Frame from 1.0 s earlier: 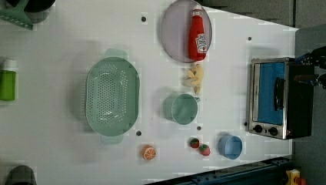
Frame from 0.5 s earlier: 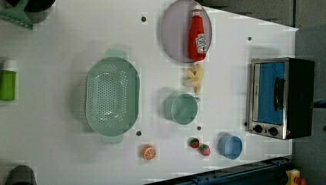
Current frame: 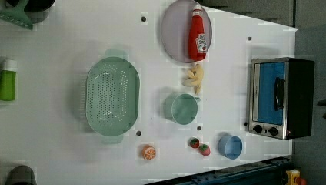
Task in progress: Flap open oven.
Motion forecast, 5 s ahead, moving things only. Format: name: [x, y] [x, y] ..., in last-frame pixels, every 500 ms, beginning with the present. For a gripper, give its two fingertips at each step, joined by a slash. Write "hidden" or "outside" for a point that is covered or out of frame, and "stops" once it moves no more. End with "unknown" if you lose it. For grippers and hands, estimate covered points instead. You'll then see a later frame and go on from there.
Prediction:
blue oven door: [271, 93] [271, 93] [271, 93] [271, 93] [271, 93] [271, 93] [271, 93] [267, 93] [257, 93] [248, 92] [244, 92]
robot gripper: [317, 104]/[319, 103] [311, 107]/[313, 107] [301, 103]/[303, 103] [291, 99]/[294, 99] [282, 95]/[285, 96] [279, 96]/[282, 96] [274, 96]/[277, 96] [265, 94]/[268, 94] [244, 93]/[248, 94] [227, 90]/[231, 91] [223, 85]/[227, 85]

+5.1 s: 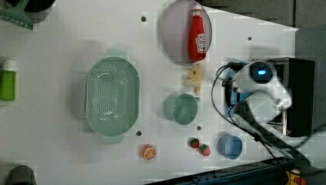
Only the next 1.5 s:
robot gripper: [222, 83]/[226, 84] [246, 79]/[250, 75] [277, 94]/[280, 89] [298, 104]/[300, 100]

